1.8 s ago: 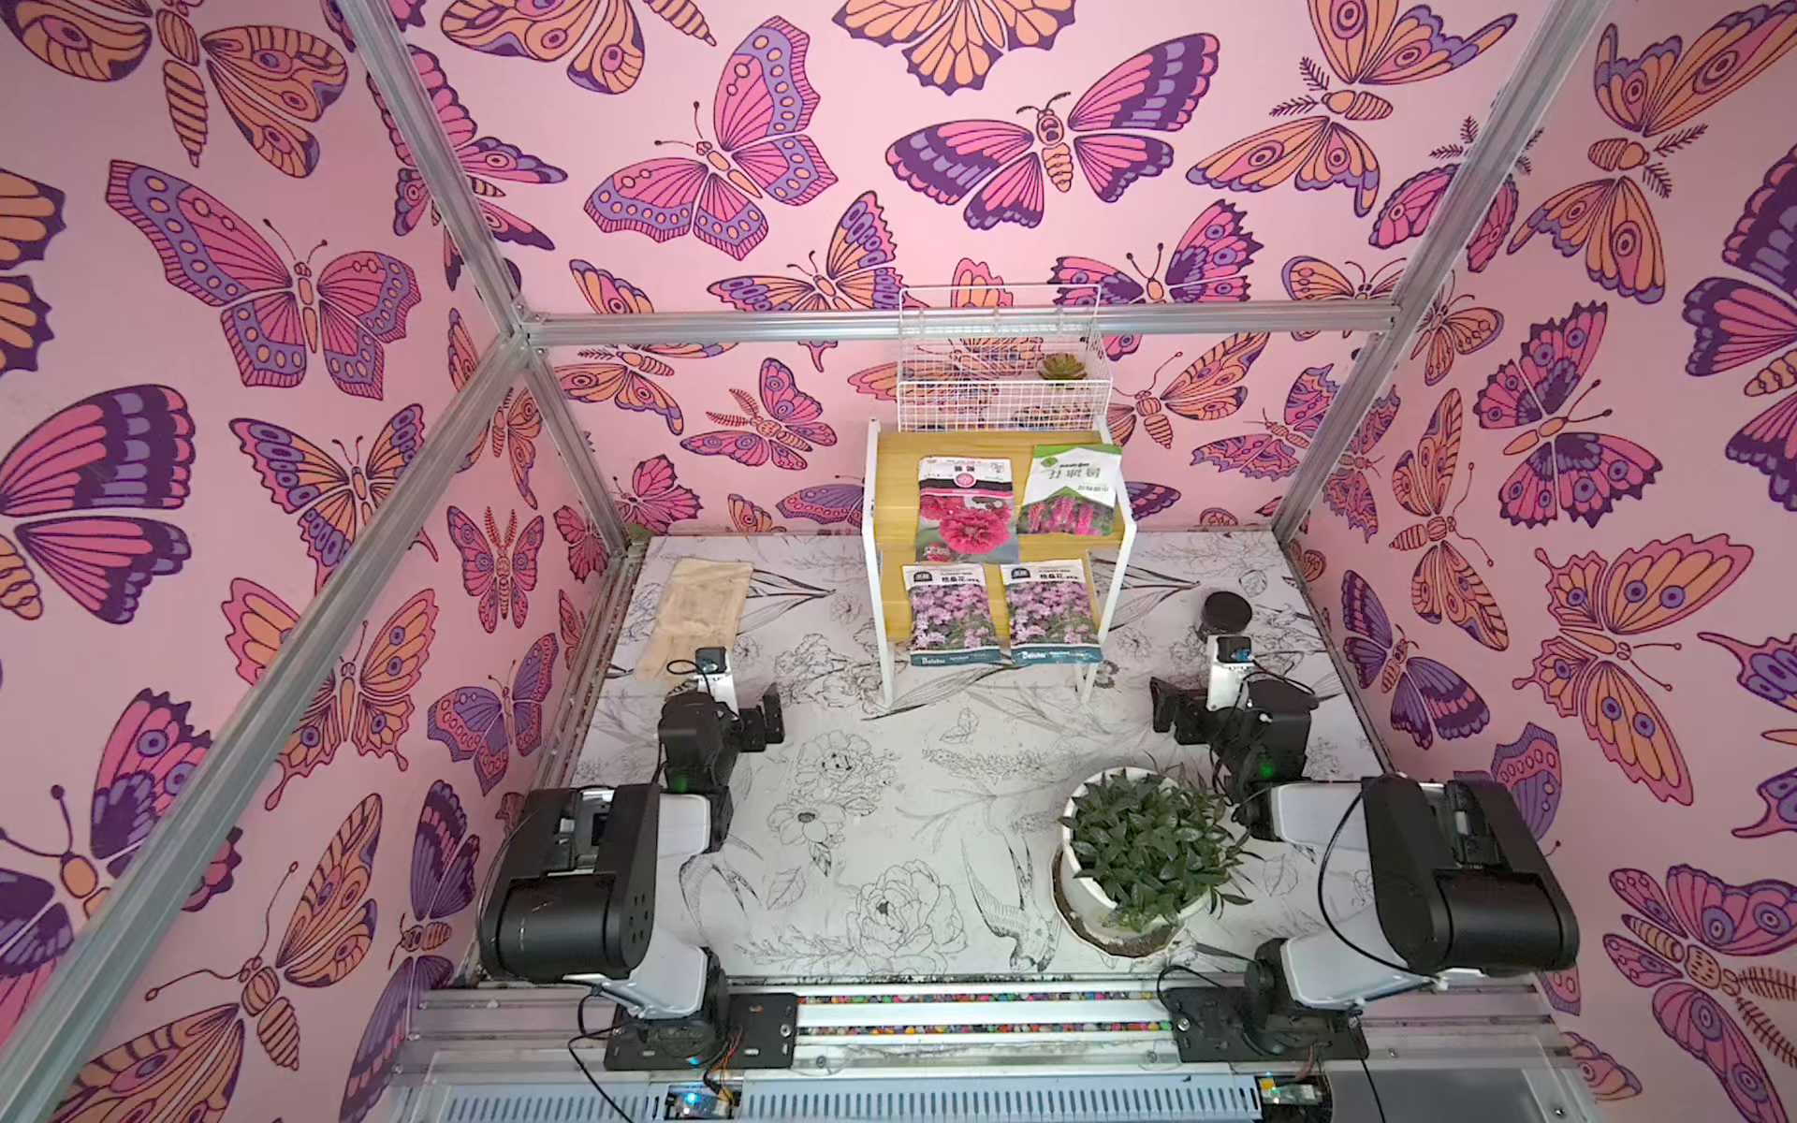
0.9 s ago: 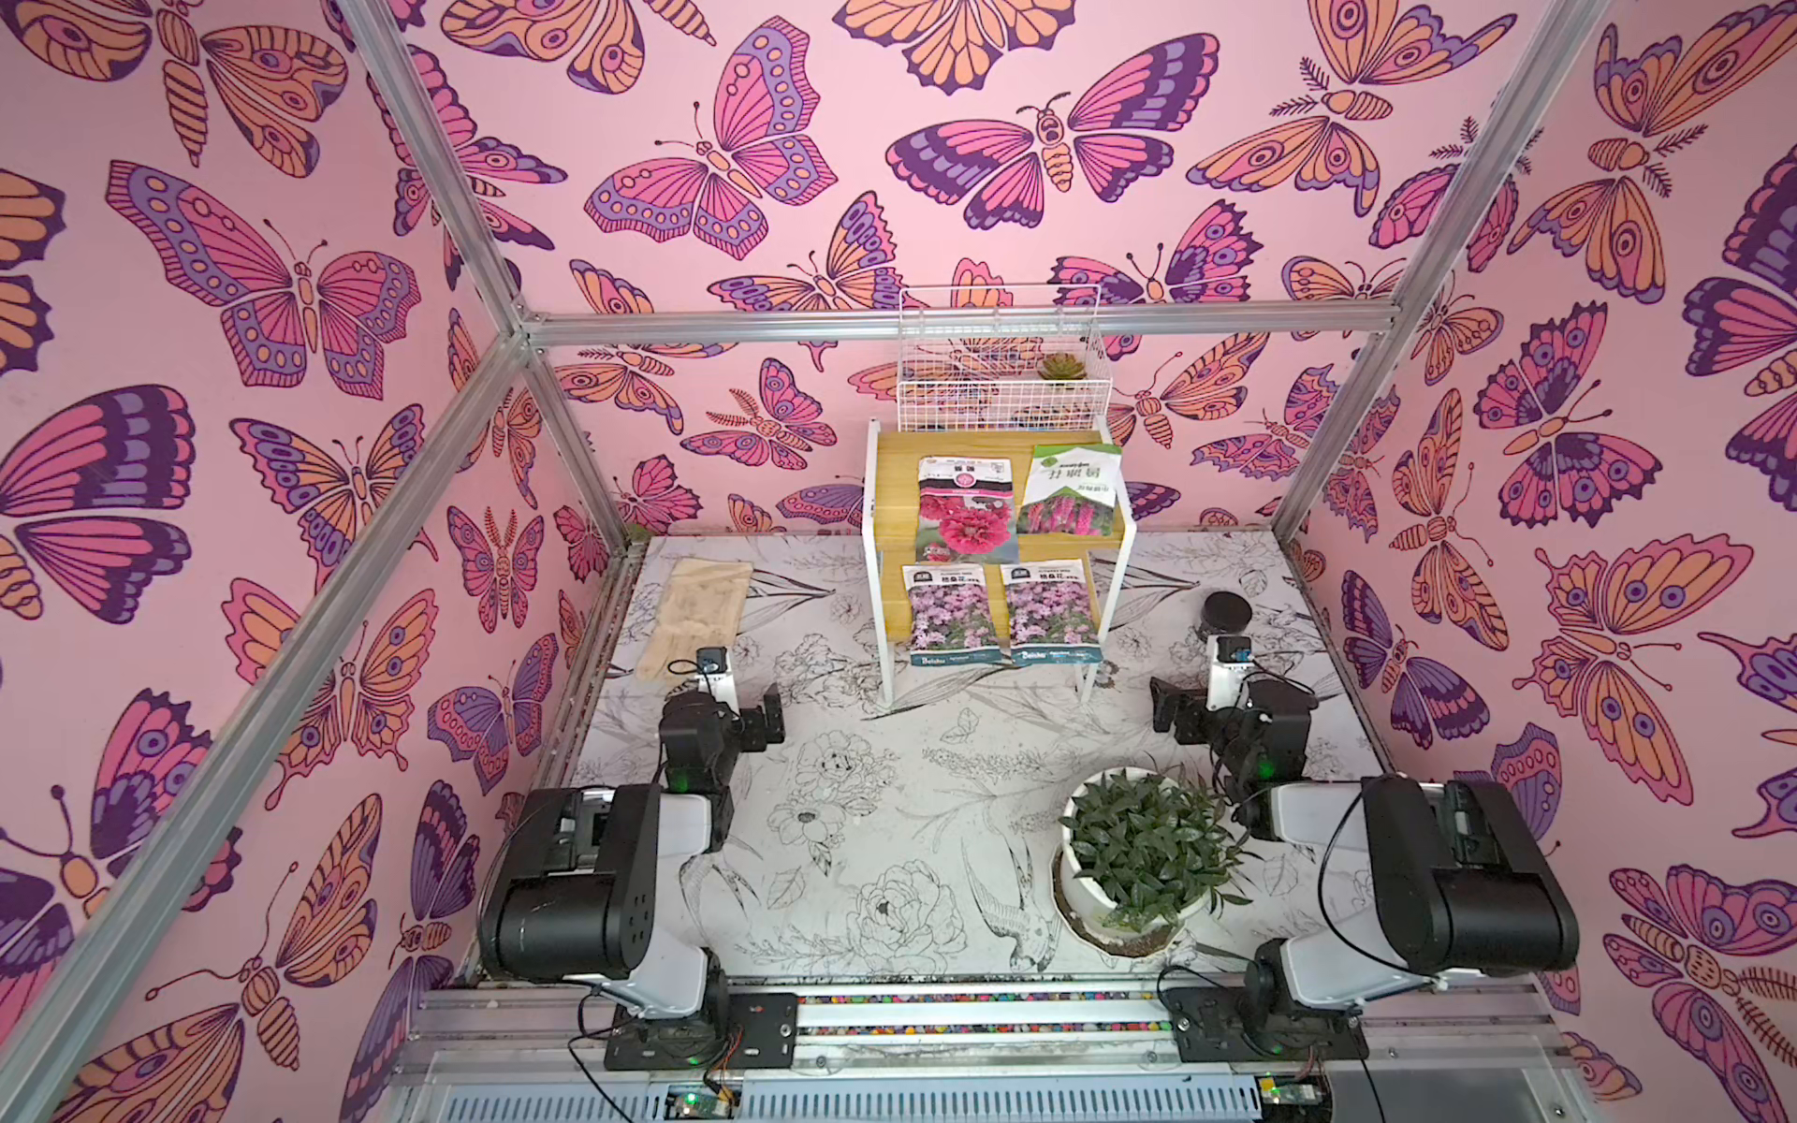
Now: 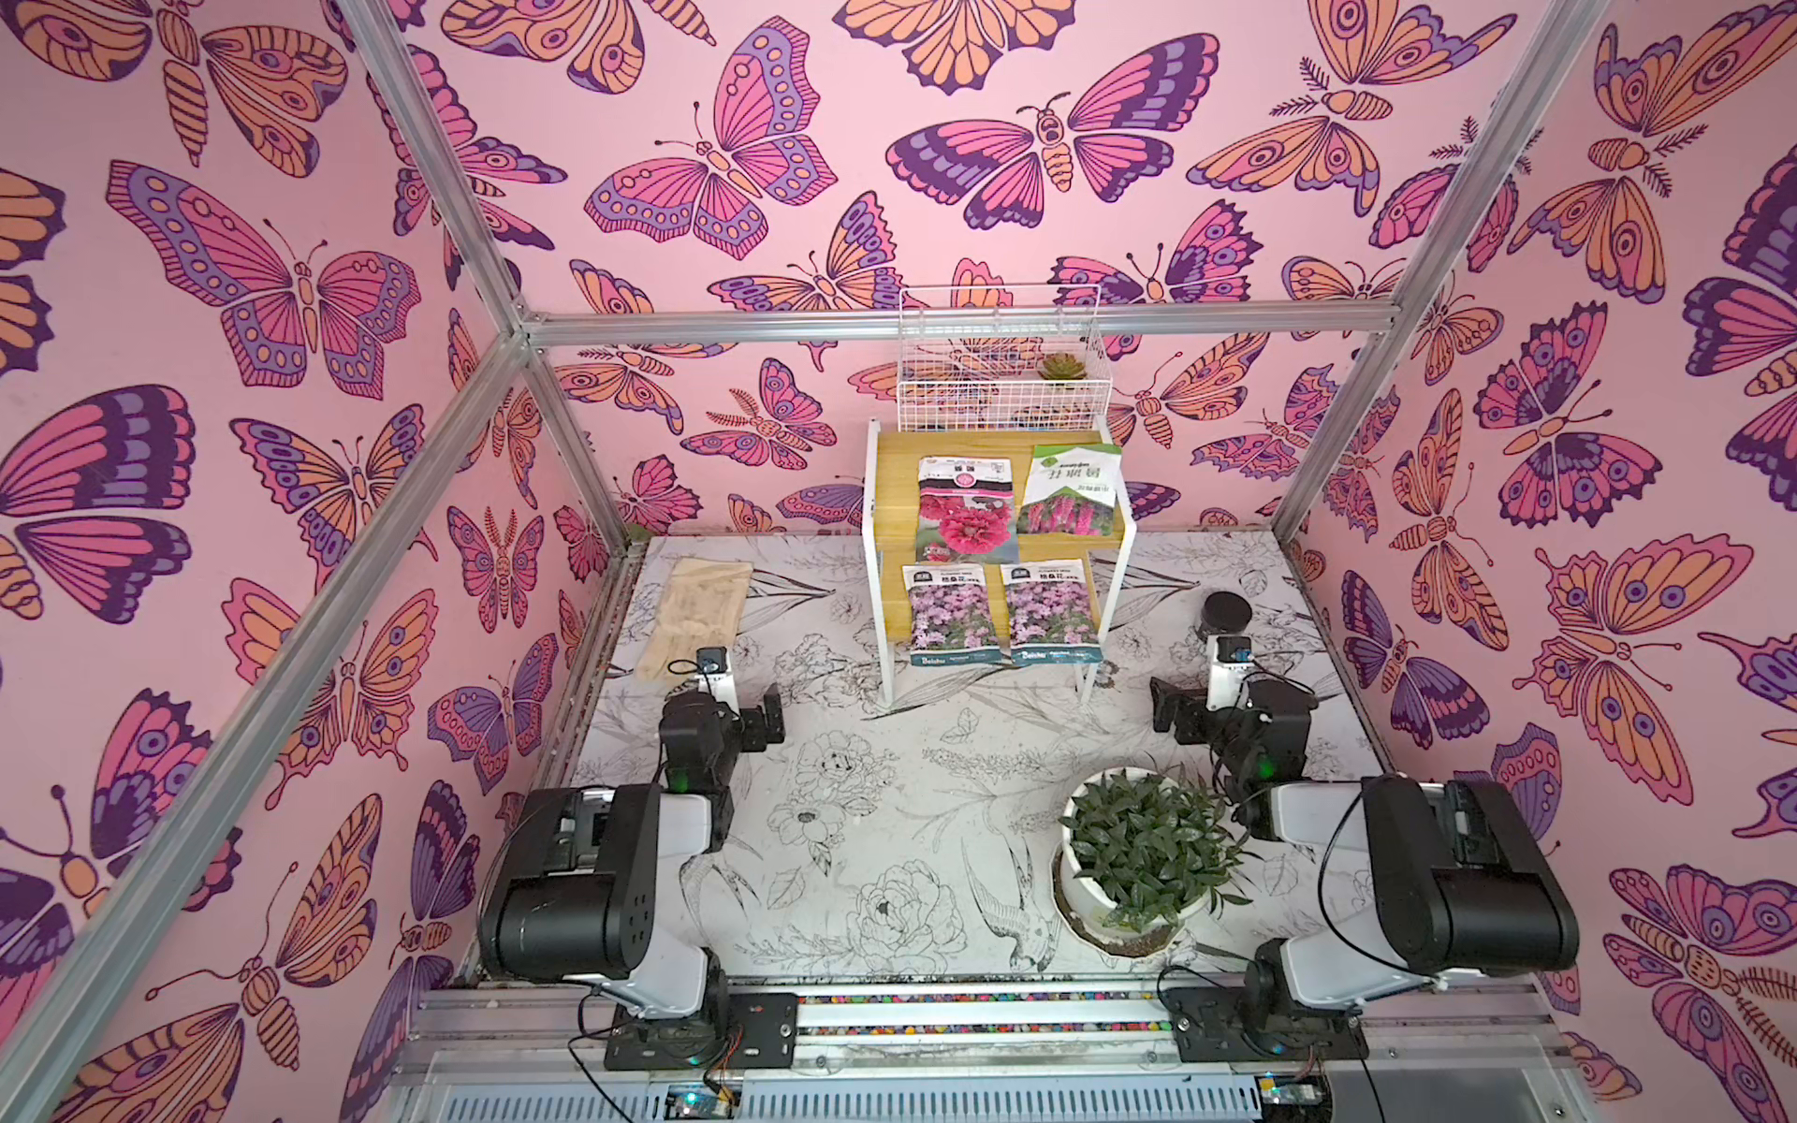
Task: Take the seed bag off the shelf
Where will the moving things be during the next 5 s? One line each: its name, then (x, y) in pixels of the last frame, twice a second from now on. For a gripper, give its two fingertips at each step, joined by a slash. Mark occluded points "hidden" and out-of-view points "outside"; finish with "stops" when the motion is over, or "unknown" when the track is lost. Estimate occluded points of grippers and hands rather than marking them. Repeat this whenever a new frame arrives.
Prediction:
robot's right gripper: (1157, 684)/(1220, 680) (1157, 684)/(1220, 680) (1157, 684)/(1220, 680) (1157, 684)/(1220, 680) (1157, 684)/(1220, 680) (1157, 684)/(1220, 680) (1157, 684)/(1220, 680) (1157, 684)/(1220, 680) (1157, 684)/(1220, 680) (1189, 651)/(1257, 651) (966, 654)/(1023, 594)

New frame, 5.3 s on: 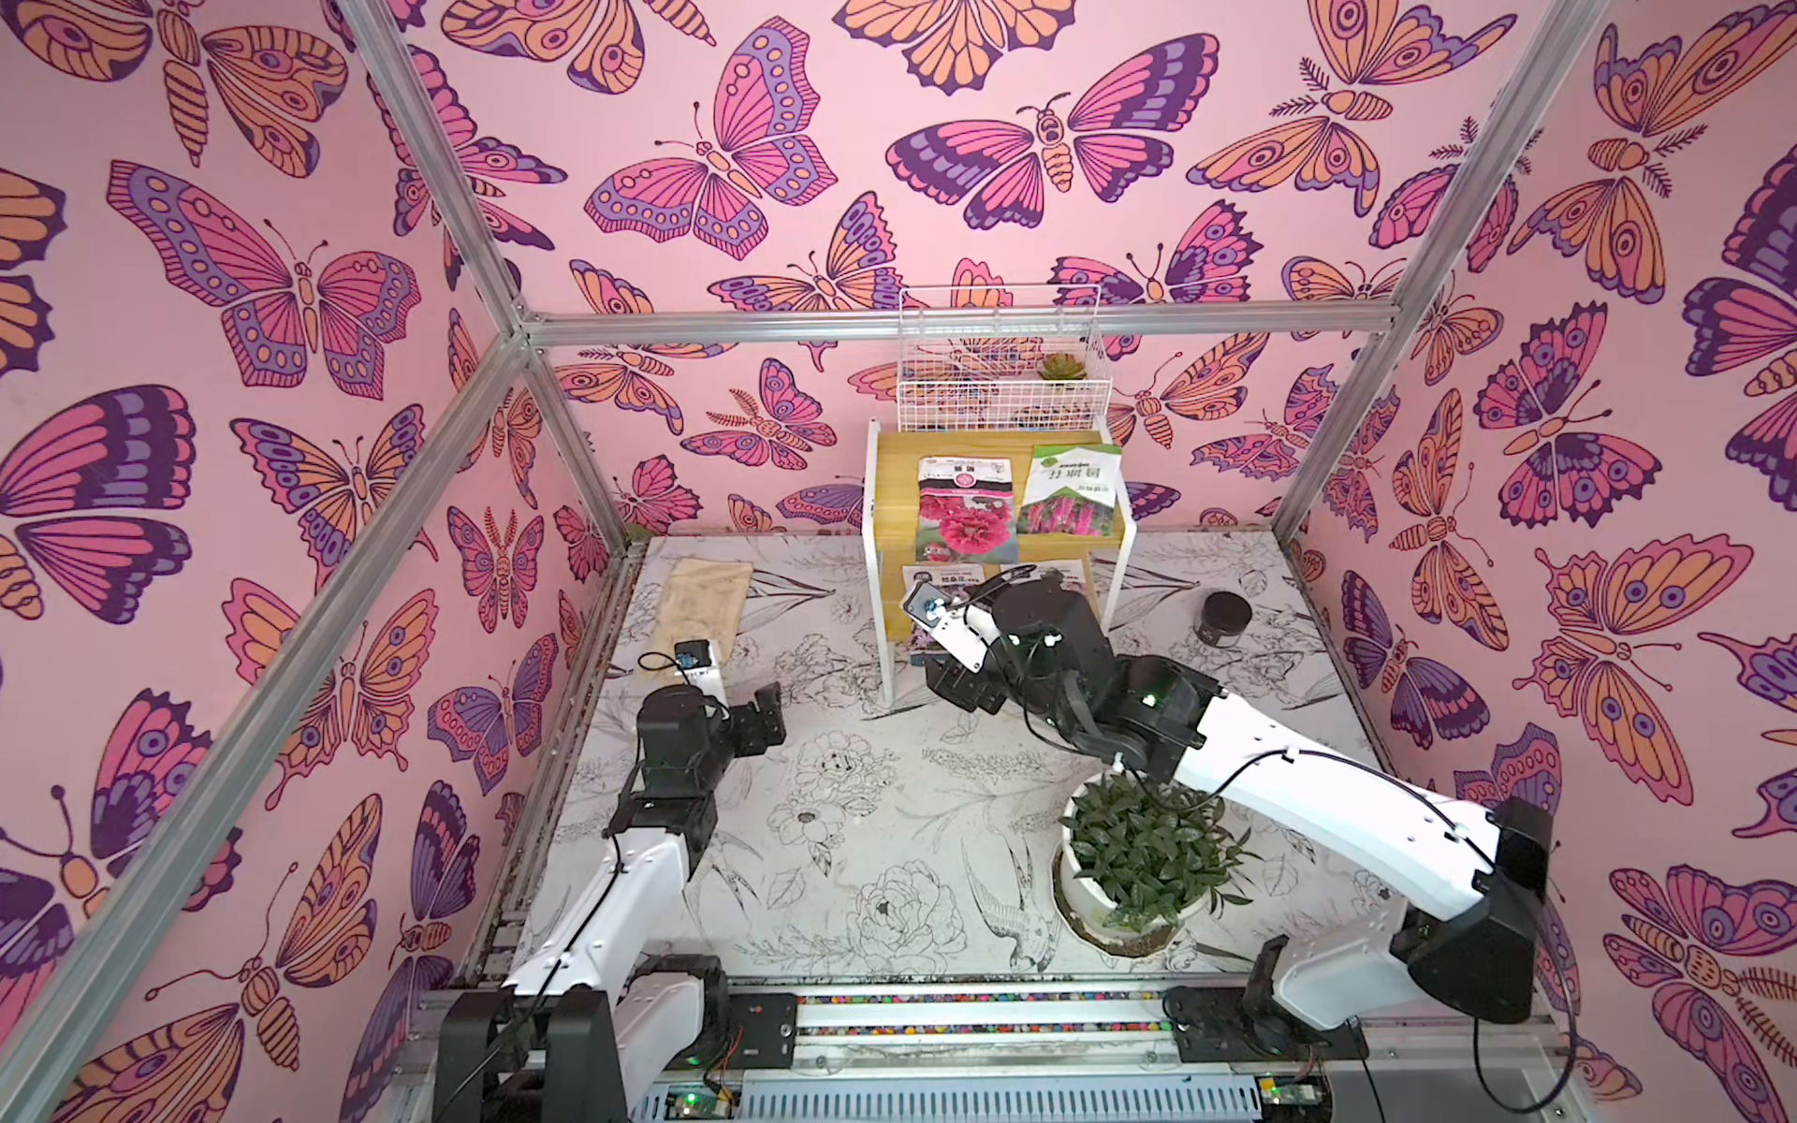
red flower seed bag: (966, 511) (968, 510) (971, 507) (964, 514) (935, 561) hidden hidden hidden (823, 716) stops
robot's left gripper: (713, 695)/(777, 686) (704, 700)/(768, 687) (730, 689)/(788, 684) (737, 686)/(794, 684) (714, 688)/(775, 680) (674, 696)/(739, 678) (622, 739)/(689, 700) (630, 745)/(694, 705) stops
robot's right gripper: (927, 650)/(967, 591) (907, 599)/(938, 548) (915, 567)/(930, 544) (933, 561)/(933, 560) (902, 652)/(902, 652) (892, 744)/(892, 744) (844, 711)/(844, 711) (800, 681)/(800, 681) (794, 731)/(794, 731) (786, 762)/(805, 702) (922, 658)/(957, 598)

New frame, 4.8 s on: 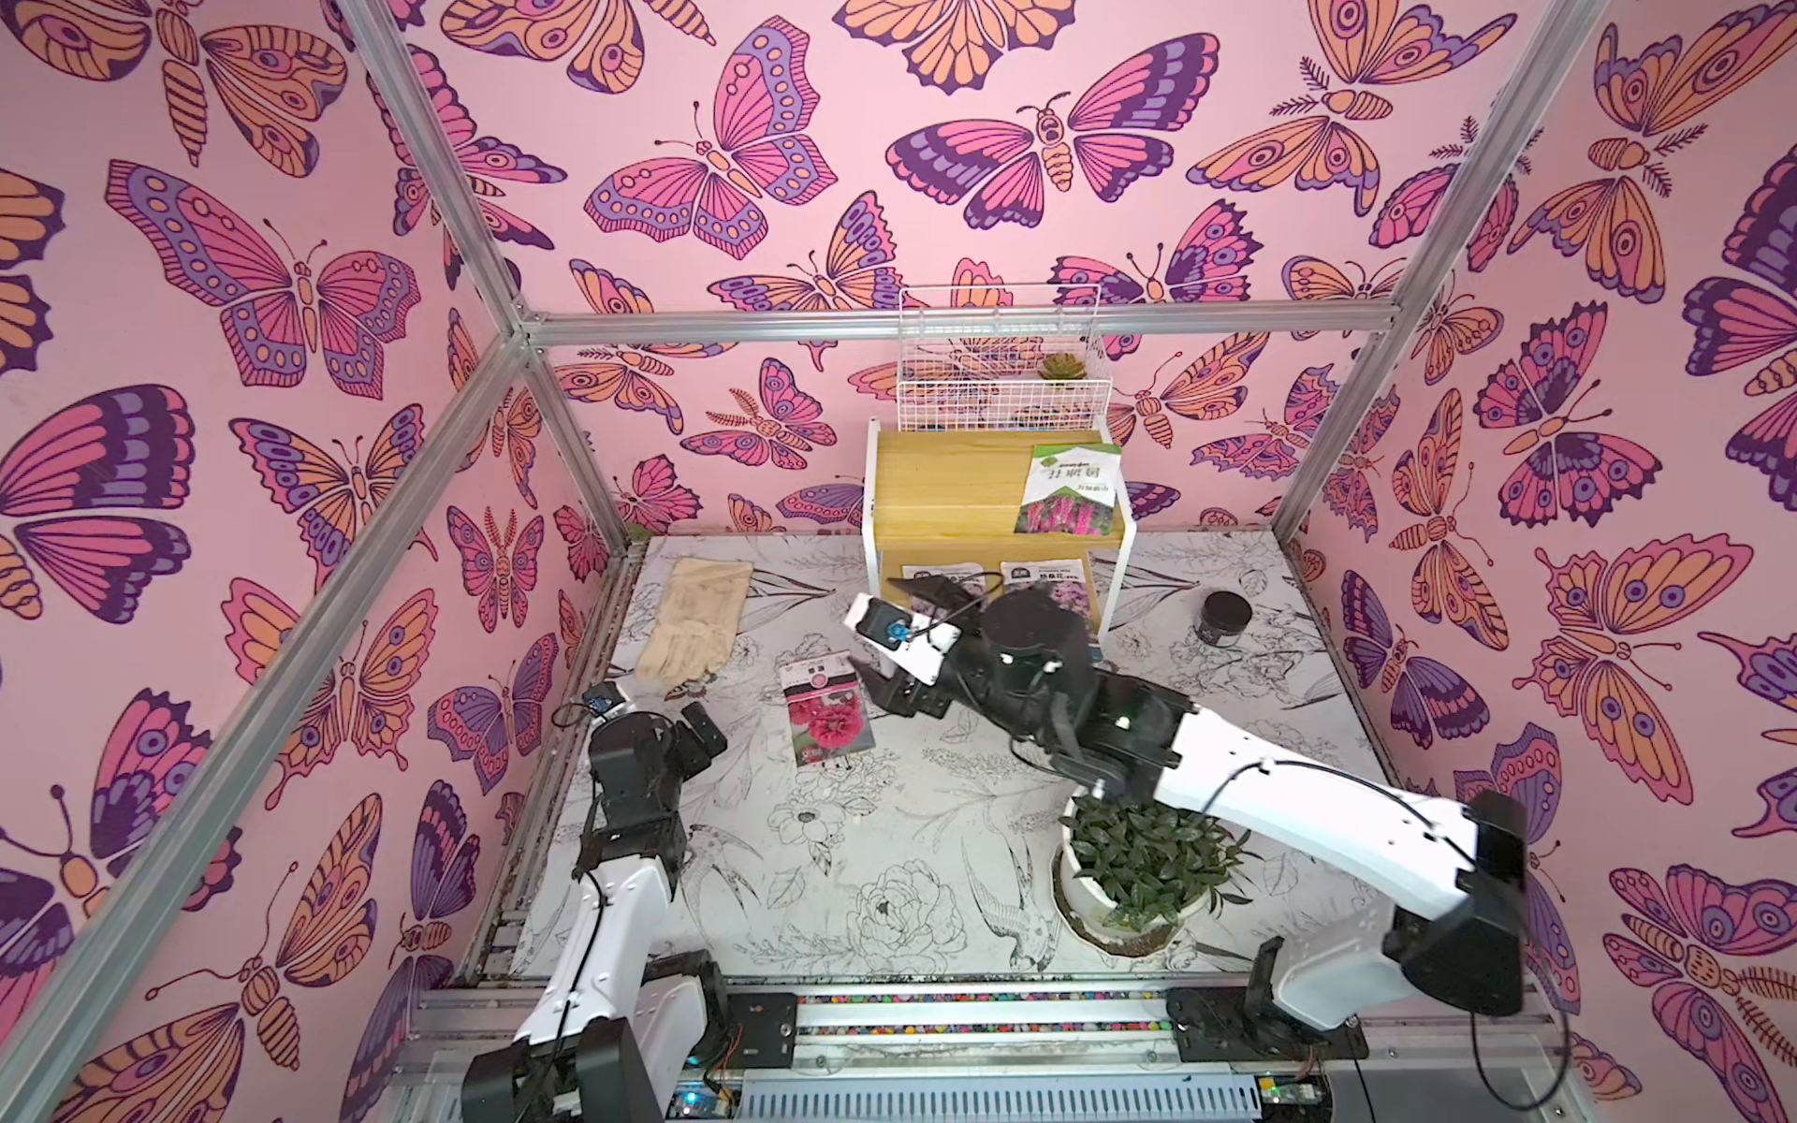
green and white seed bag: (1070, 491) (1070, 491) (1070, 491) (1070, 491) (1070, 491) (1070, 491) (1066, 492) (1045, 499) (1022, 511) (1000, 612) (979, 713)
robot's left gripper: (635, 746)/(699, 707) (635, 746)/(699, 707) (635, 746)/(699, 707) (635, 746)/(699, 707) (659, 732)/(713, 705) (769, 617)/(808, 615) (831, 620)/(865, 626) (832, 629)/(866, 633) (830, 631)/(865, 634) (748, 640)/(788, 626) (758, 672)/(795, 657)
robot's right gripper: (854, 655)/(892, 583) (965, 657)/(1002, 598) (1050, 577)/(1099, 522) (1059, 585)/(1101, 529) (1067, 571)/(1102, 518) (1078, 545)/(1116, 493) (1072, 547)/(1100, 505) (1087, 517)/(1089, 514) (1062, 532)/(1062, 532) (998, 751)/(998, 751) (977, 745)/(978, 744)

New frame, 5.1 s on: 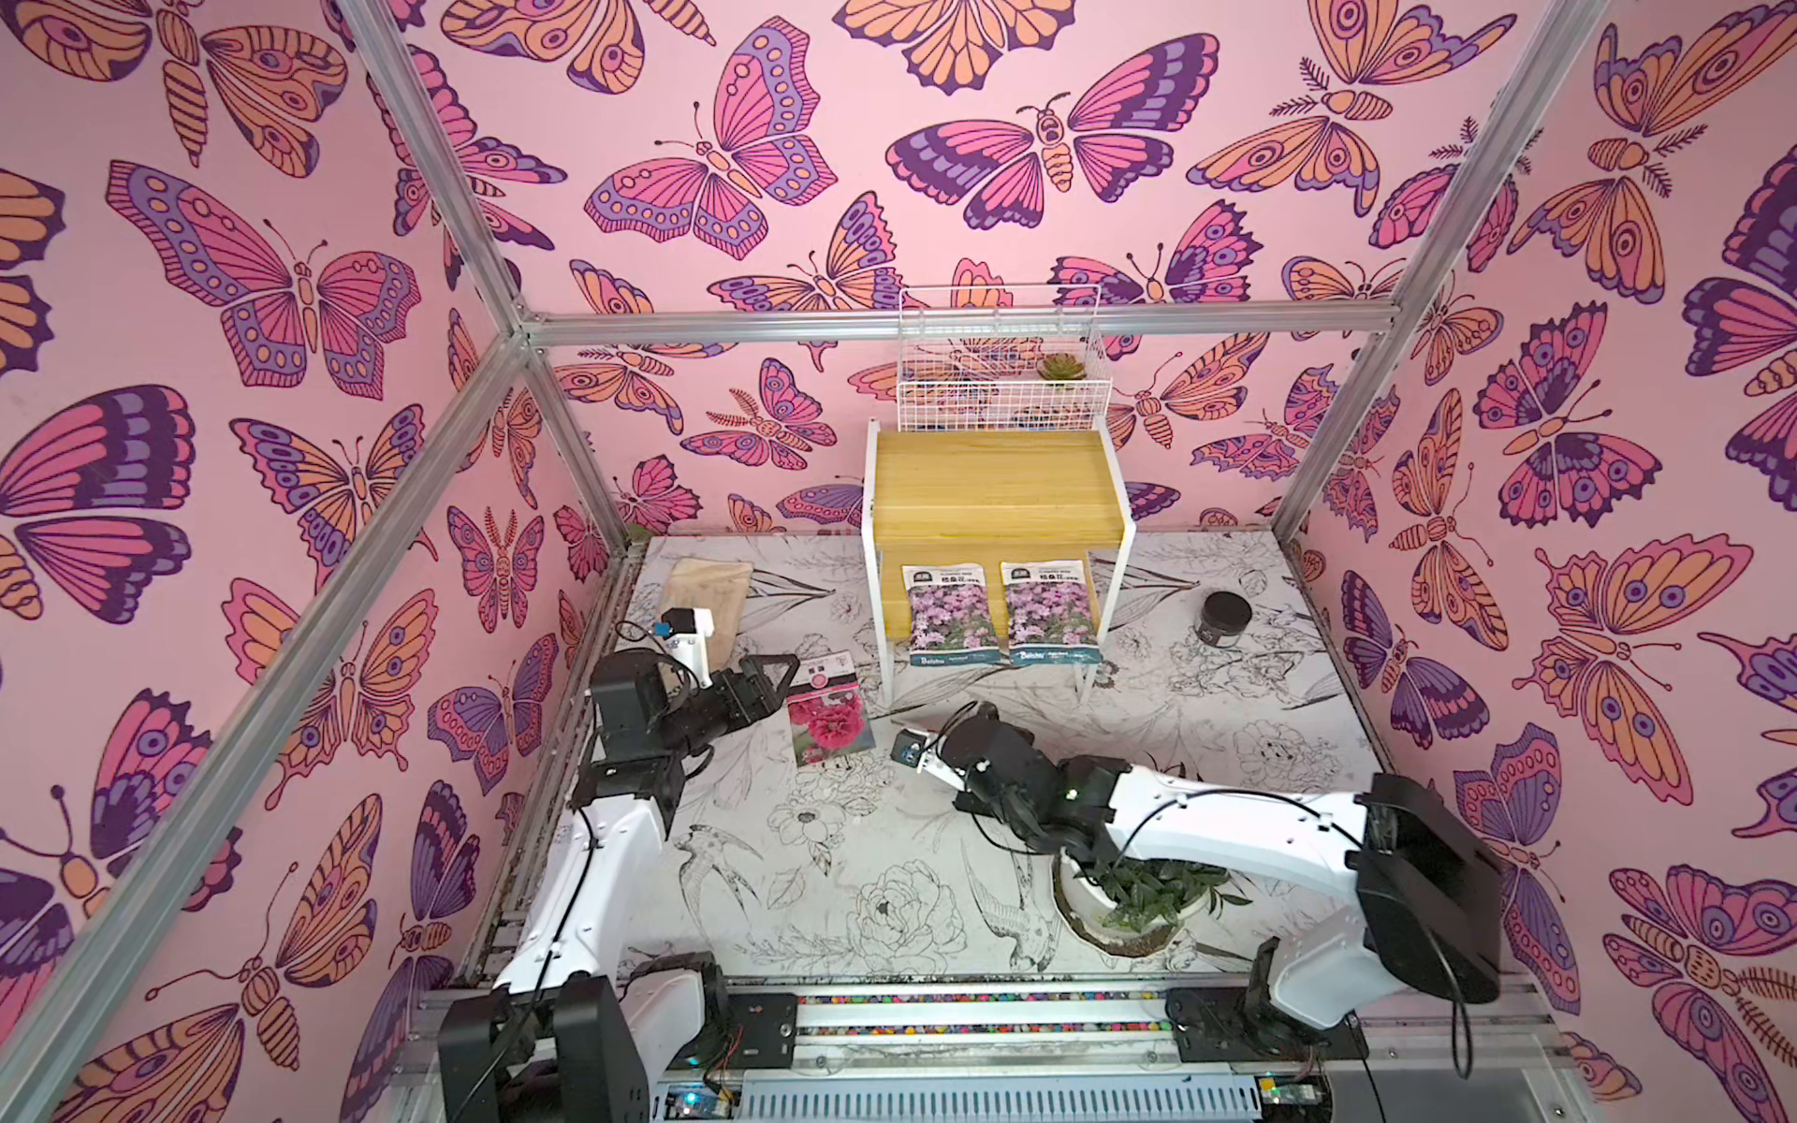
purple flower seed bag: (952, 615) (952, 615) (952, 615) (952, 615) (952, 615) (943, 648) (933, 680) (924, 713) hidden (865, 837) (855, 850)
robot's right gripper: (966, 740)/(966, 739) (951, 733)/(951, 732) (956, 757)/(963, 733) (940, 719)/(967, 664) (929, 709)/(948, 656) (915, 692)/(925, 653) (923, 662)/(923, 662) (902, 732)/(902, 732) (886, 808)/(886, 807) (842, 813)/(842, 812) (826, 878)/(829, 862)

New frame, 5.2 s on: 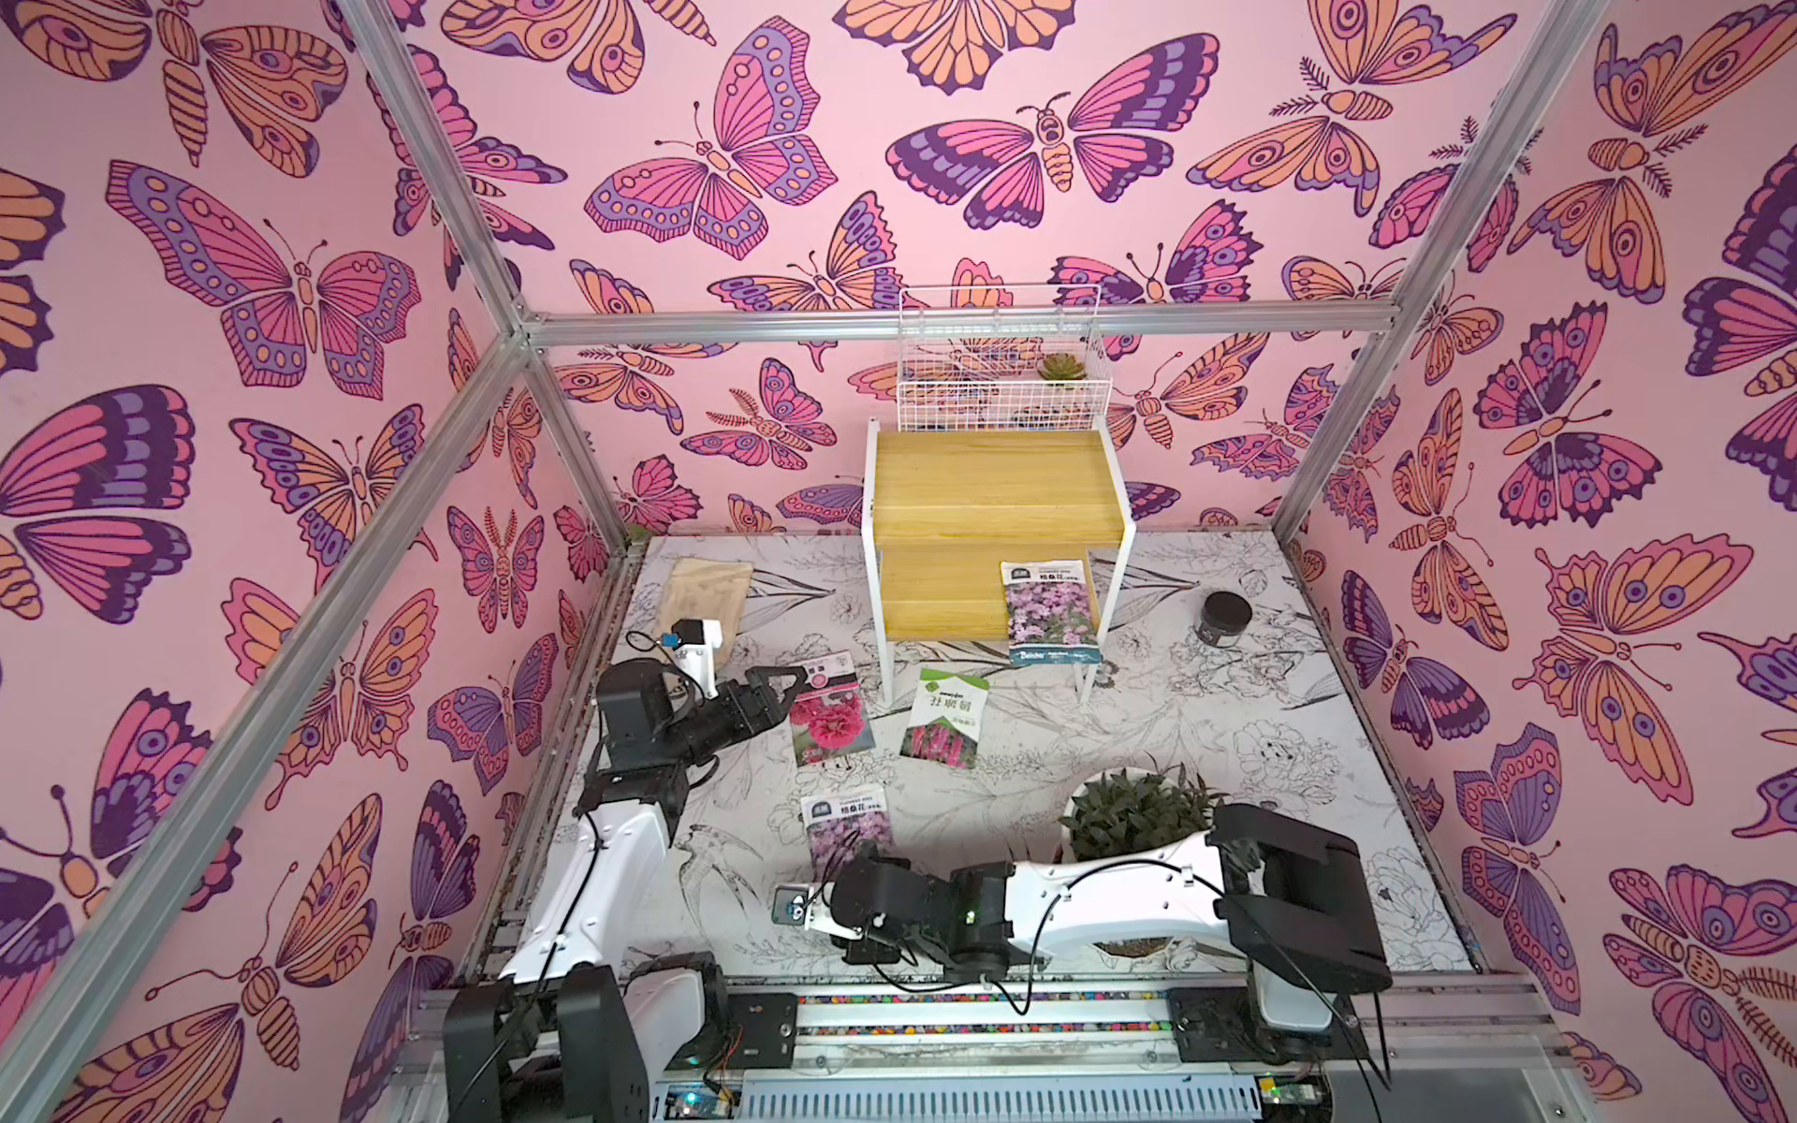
purple flower seed bag: (1050, 612) (1050, 612) (1050, 612) (1050, 612) (1018, 639) (985, 665) hidden hidden (969, 842) stops
robot's left gripper: (771, 687)/(805, 673) (771, 687)/(805, 672) (800, 694)/(832, 679) (811, 696)/(845, 683) (812, 696)/(846, 683) (811, 696)/(845, 682) (811, 696)/(845, 682) (812, 697)/(845, 683) (812, 696)/(846, 682) (811, 696)/(845, 682) (702, 684)/(757, 658)
robot's right gripper: (828, 906)/(832, 875) (899, 762)/(926, 705) (1020, 683)/(1051, 637) (1027, 682)/(1054, 637) (1049, 653)/(1052, 649) (983, 728)/(983, 727) (976, 810)/(976, 809) (984, 833)/(984, 832) (964, 892)/(971, 871) (945, 893)/(965, 838) (1149, 657)/(1234, 631)

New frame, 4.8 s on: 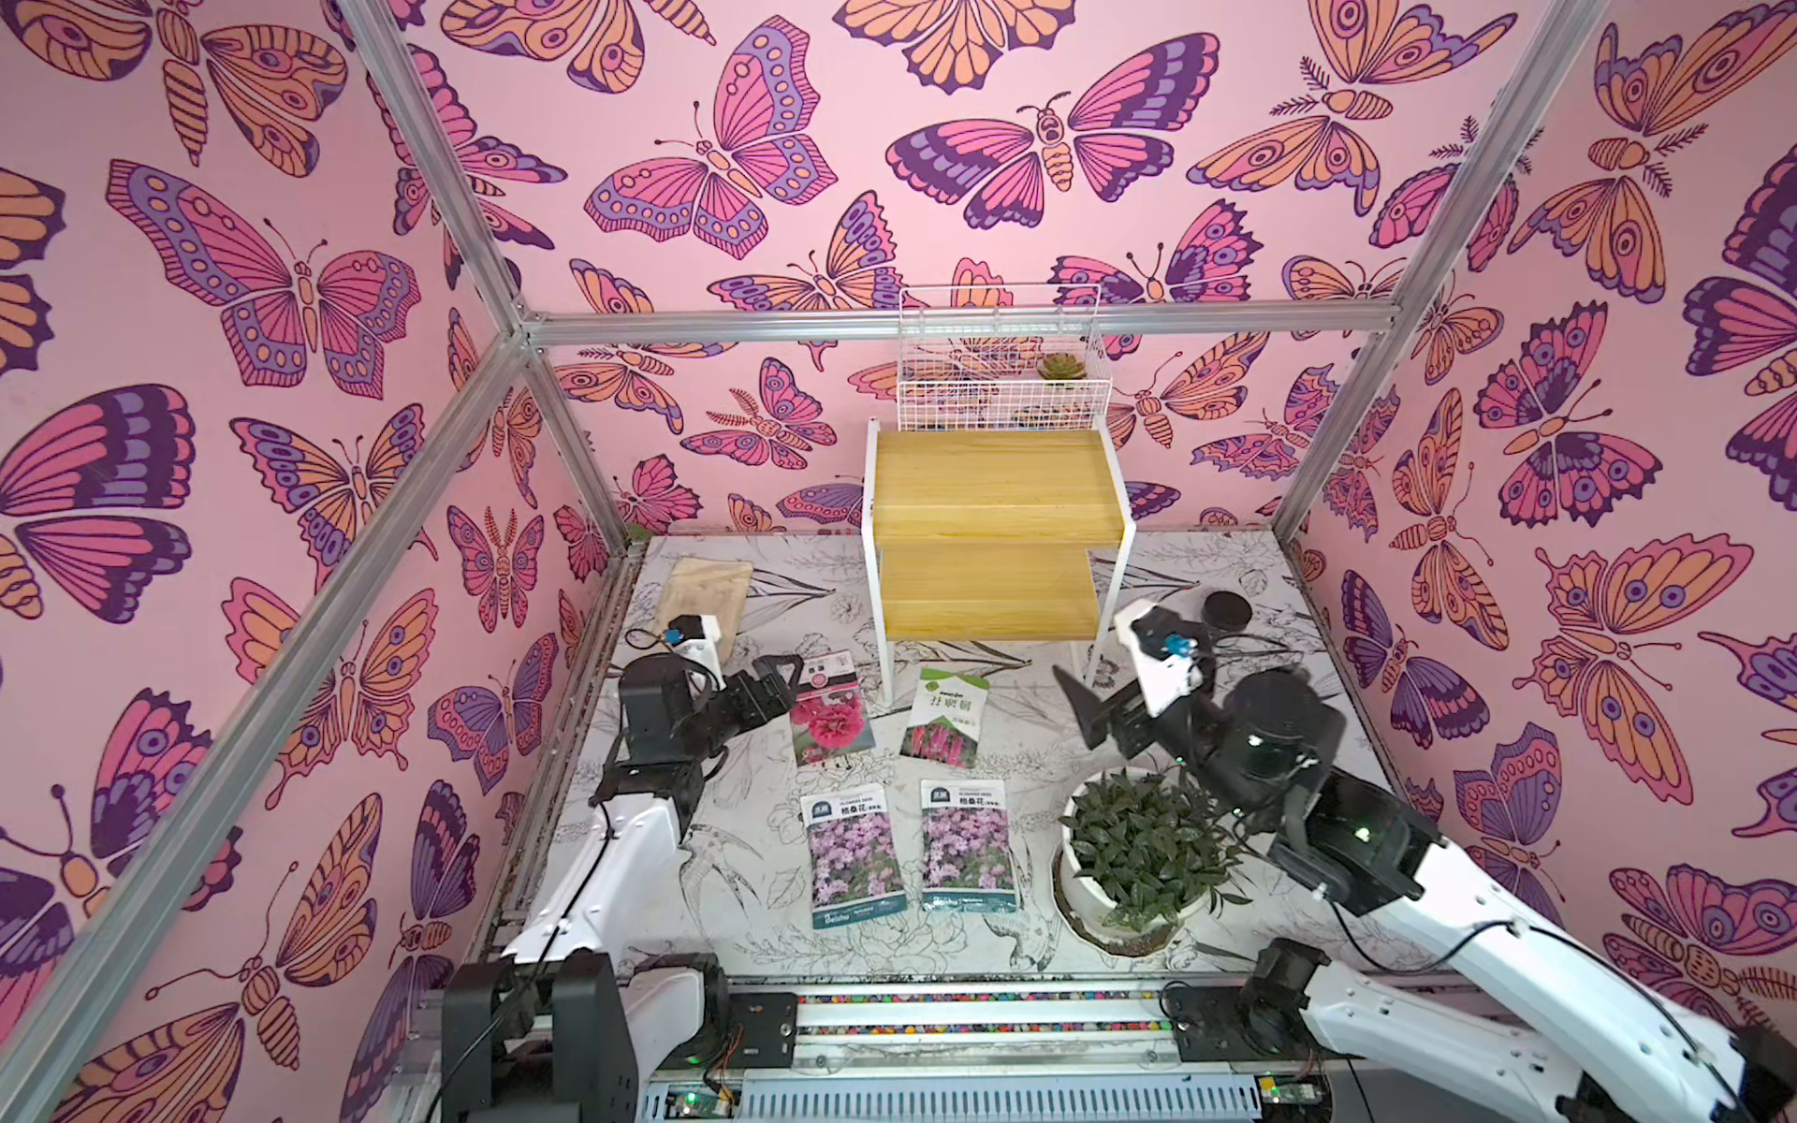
robot's left gripper: (756, 681)/(801, 661) (677, 705)/(738, 683) (687, 702)/(752, 691) (712, 688)/(778, 688) stops
robot's right gripper: (1056, 668)/(1128, 617) (1205, 673)/(1274, 679) (1166, 699)/(1225, 699) (1160, 679)/(1223, 676) stops

